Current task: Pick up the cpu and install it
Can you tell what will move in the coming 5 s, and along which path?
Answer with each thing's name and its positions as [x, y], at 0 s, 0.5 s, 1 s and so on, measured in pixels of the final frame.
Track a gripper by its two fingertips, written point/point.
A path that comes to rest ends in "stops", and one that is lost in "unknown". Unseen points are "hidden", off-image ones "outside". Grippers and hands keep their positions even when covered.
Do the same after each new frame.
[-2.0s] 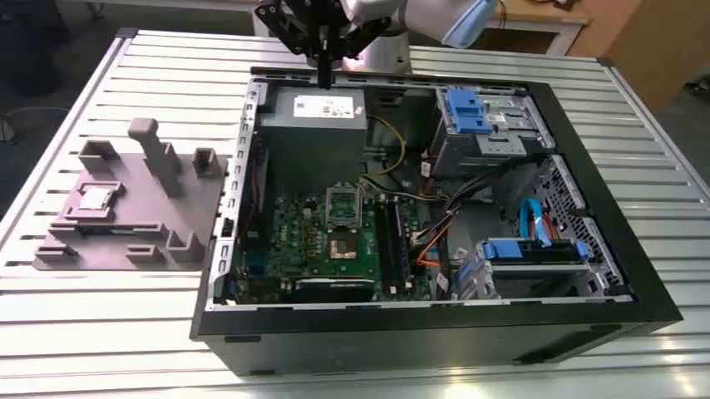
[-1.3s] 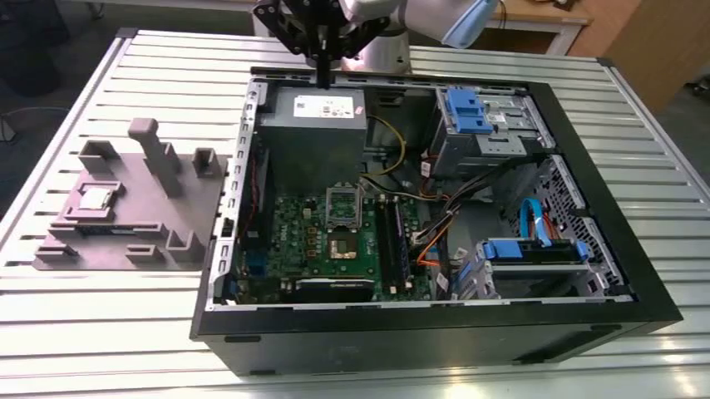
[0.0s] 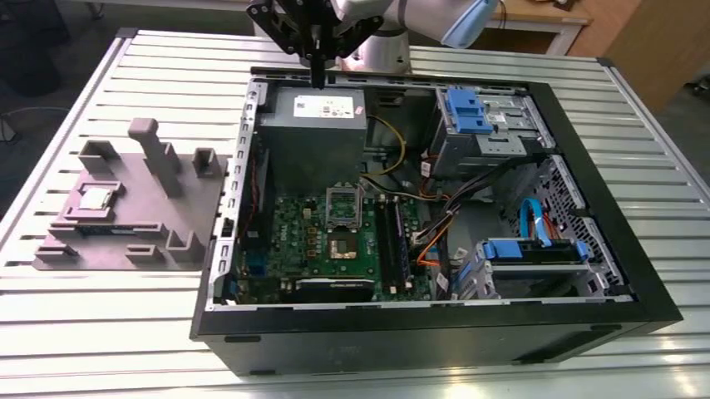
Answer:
gripper: [319, 86]/[319, 86] [319, 86]/[319, 86] [314, 86]/[314, 86] [306, 86]/[306, 86] [299, 86]/[299, 86] [293, 86]/[293, 86] [286, 86]/[286, 86] [281, 86]/[281, 86] [278, 86]/[277, 86] stops

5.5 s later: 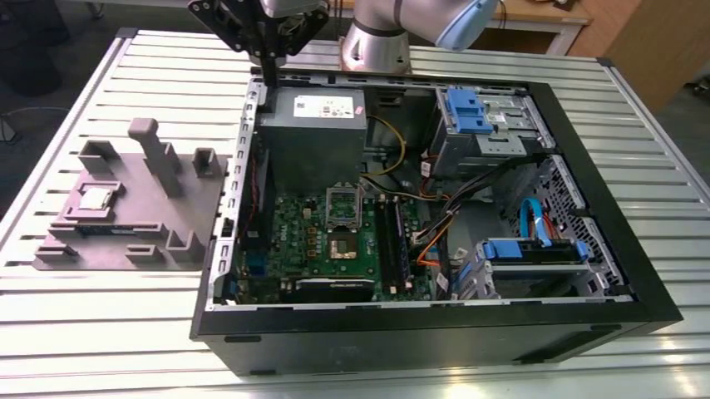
gripper: [274, 85]/[274, 85] [273, 85]/[273, 85] [269, 85]/[269, 85] [268, 85]/[268, 85] [267, 85]/[267, 85] [266, 85]/[265, 85] [263, 85]/[262, 85] [259, 85]/[259, 85] stops

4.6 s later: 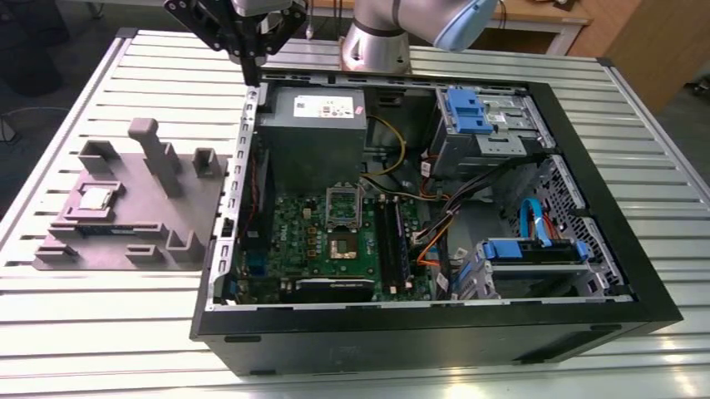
gripper: [256, 85]/[255, 85] [255, 85]/[255, 85] [252, 85]/[252, 85] [246, 85]/[246, 85] [242, 85]/[242, 85] [237, 85]/[237, 85] [234, 85]/[234, 85] [231, 85]/[230, 85] [227, 86]/[227, 86] [225, 86]/[224, 86] [222, 86]/[221, 86]

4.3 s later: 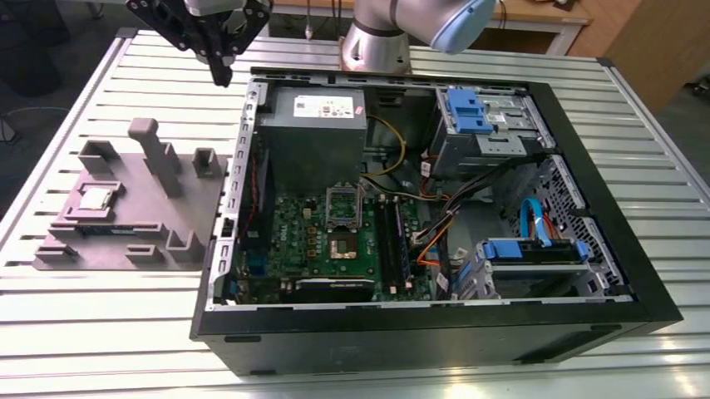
gripper: [226, 86]/[226, 86] [223, 86]/[223, 86] [220, 86]/[220, 86] [217, 86]/[217, 86] [213, 86]/[213, 86] [210, 86]/[210, 86] [208, 86]/[208, 86] [206, 87]/[206, 87] [204, 87]/[203, 87] stops

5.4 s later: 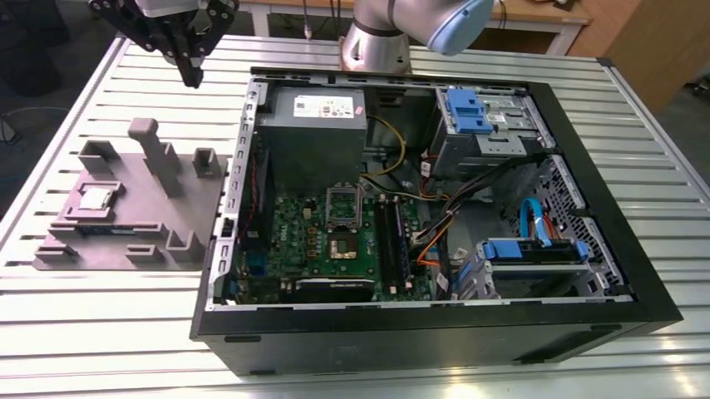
gripper: [197, 87]/[197, 87] [194, 87]/[194, 87] [191, 87]/[191, 87] [188, 87]/[188, 87] [185, 88]/[185, 88] [183, 88]/[182, 88] [179, 88]/[179, 88] [176, 88]/[176, 88] [172, 88]/[172, 88] [169, 88]/[169, 88] [166, 88]/[166, 88]

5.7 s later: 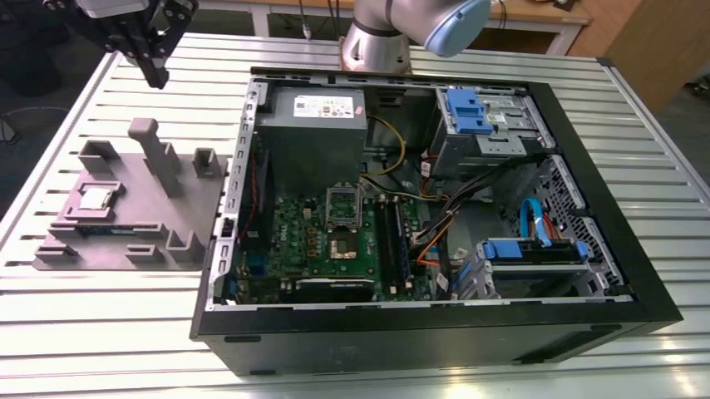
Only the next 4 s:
gripper: [162, 89]/[162, 89] [159, 89]/[159, 89] [157, 89]/[156, 89] [154, 89]/[154, 89] [151, 89]/[151, 89] [149, 89]/[149, 89] stops

